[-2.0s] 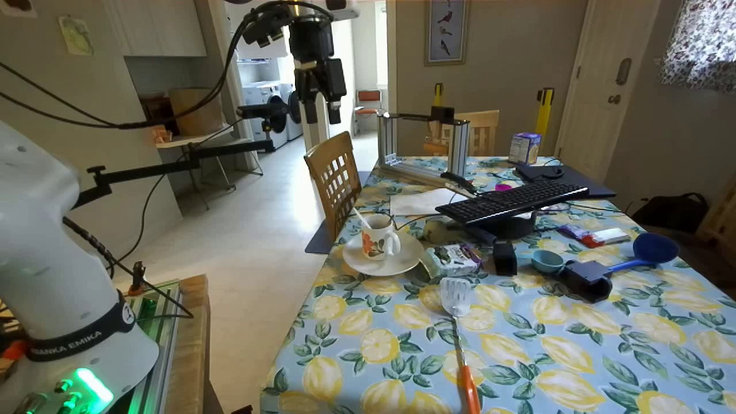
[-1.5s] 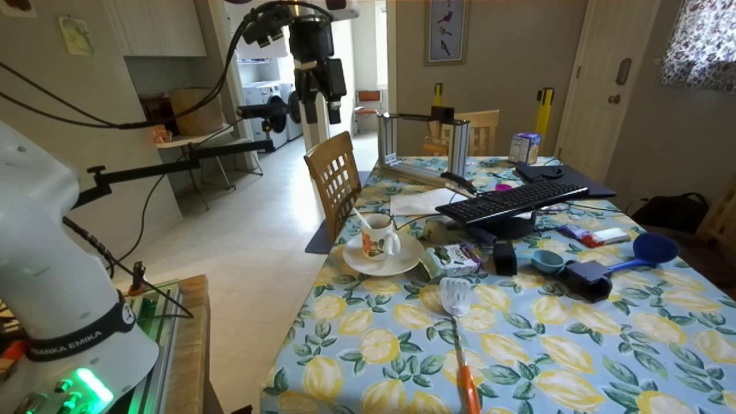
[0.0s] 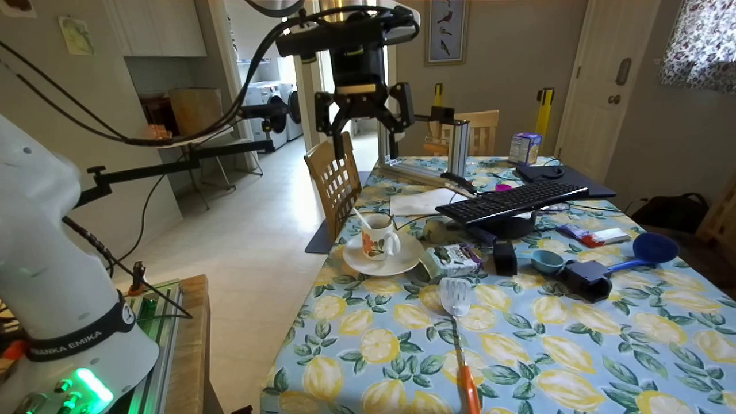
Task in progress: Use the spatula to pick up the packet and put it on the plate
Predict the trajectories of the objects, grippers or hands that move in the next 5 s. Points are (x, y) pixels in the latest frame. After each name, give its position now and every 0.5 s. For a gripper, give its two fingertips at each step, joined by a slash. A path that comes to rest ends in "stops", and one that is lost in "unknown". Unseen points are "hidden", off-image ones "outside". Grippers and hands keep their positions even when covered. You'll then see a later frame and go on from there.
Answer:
gripper: (395, 158)/(345, 159) (409, 174)/(355, 176) (468, 259)/(405, 267) (494, 304)/(431, 307) (499, 297)/(437, 302) (496, 321)/(438, 326) (487, 373)/(428, 371) (486, 369)/(431, 369) (496, 391)/(449, 389) (498, 401)/(466, 398) (492, 403)/(479, 402)

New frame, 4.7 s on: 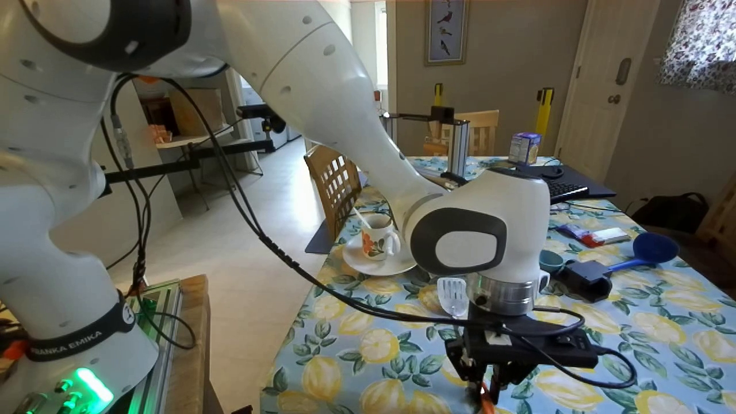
slotted spatula with orange handle: (468, 348) (478, 351) (530, 366) (518, 355) (506, 344) (494, 330) (481, 310) (479, 306) (473, 298) (466, 288) (460, 279)
gripper: (494, 402)/(477, 400) (493, 404)/(480, 403) outside (564, 389)/(549, 394) (535, 364)/(522, 369) (526, 353)/(514, 357) (518, 323)/(507, 328) (511, 316)/(501, 321) (506, 316)/(496, 320) (498, 304)/(488, 308) (488, 293)/(479, 297)

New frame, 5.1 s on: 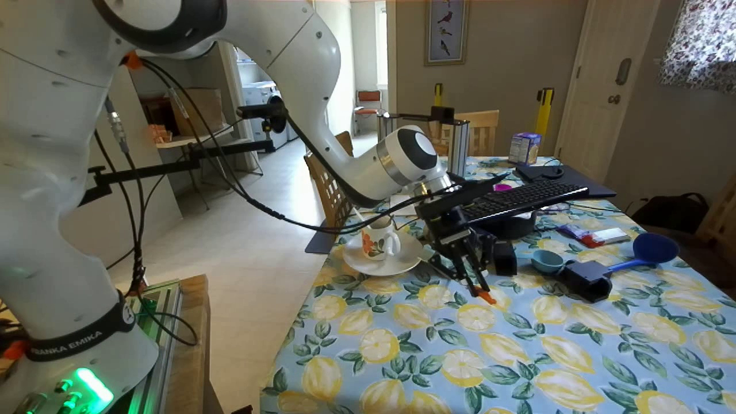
slotted spatula with orange handle: (459, 278) (457, 270) (457, 269) (464, 285) (471, 302) (475, 309) (471, 298) (466, 287) (466, 281) stops
gripper: (488, 291)/(478, 295) (484, 283)/(476, 287) (485, 281)/(476, 285) (492, 294)/(483, 298) (505, 325)/(494, 329) (508, 333)/(497, 337) (497, 309)/(487, 313) (491, 298)/(482, 302) (497, 294)/(488, 298) (495, 293)/(486, 297) (488, 293)/(480, 297)

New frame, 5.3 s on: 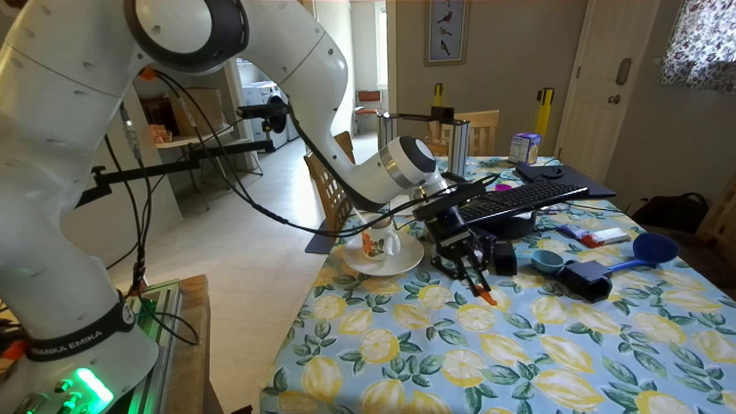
slotted spatula with orange handle: (461, 276) (463, 275) (467, 275) (466, 270) (463, 263) (464, 263) (467, 265) (467, 262) (467, 265) (468, 271) (465, 277)
gripper: (489, 291)/(480, 295) (491, 289)/(482, 293) (499, 289)/(490, 293) (500, 286)/(491, 290) (493, 272)/(485, 276) (496, 275)/(488, 279) (499, 277)/(490, 281) (499, 272)/(491, 276) (502, 273)/(493, 278) (501, 285)/(492, 289) (494, 291)/(484, 295)

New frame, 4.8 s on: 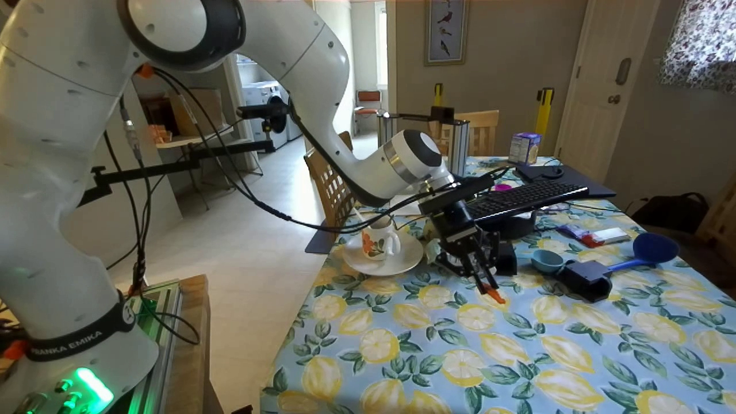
slotted spatula with orange handle: (468, 275) (461, 282) (458, 288) (459, 297) (460, 302) (461, 304) (461, 306) (447, 296) (434, 286) (426, 276) (409, 266)
green and purple snack packet: (453, 252) (447, 256) (441, 257) (437, 260) (436, 263) (435, 264) (435, 266) (421, 264) (408, 262) (402, 259) (389, 260)
gripper: (497, 288)/(488, 292) (490, 298)/(480, 302) (490, 309)/(480, 313) (491, 319)/(480, 325) (500, 329)/(487, 335) (500, 330)/(487, 336) (496, 328)/(484, 334) (482, 307)/(472, 312) (469, 295)/(460, 301) (461, 281)/(454, 287) (447, 261)/(439, 267)

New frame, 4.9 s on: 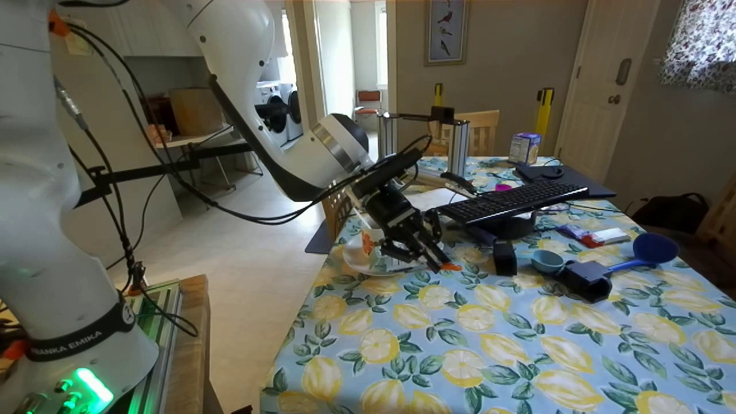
slotted spatula with orange handle: (411, 267) (401, 264) (397, 258) (399, 261) (408, 272) (416, 285) (421, 296) (437, 300) (455, 293) stops
gripper: (449, 263)/(441, 269) (435, 258)/(428, 263) (426, 247)/(419, 253) (428, 248)/(420, 254) (440, 257)/(431, 263) (441, 284)/(429, 290) (432, 325)/(419, 329) (447, 325)/(436, 327) (467, 317)/(458, 319) (472, 320)/(463, 322) (477, 315)/(457, 321)

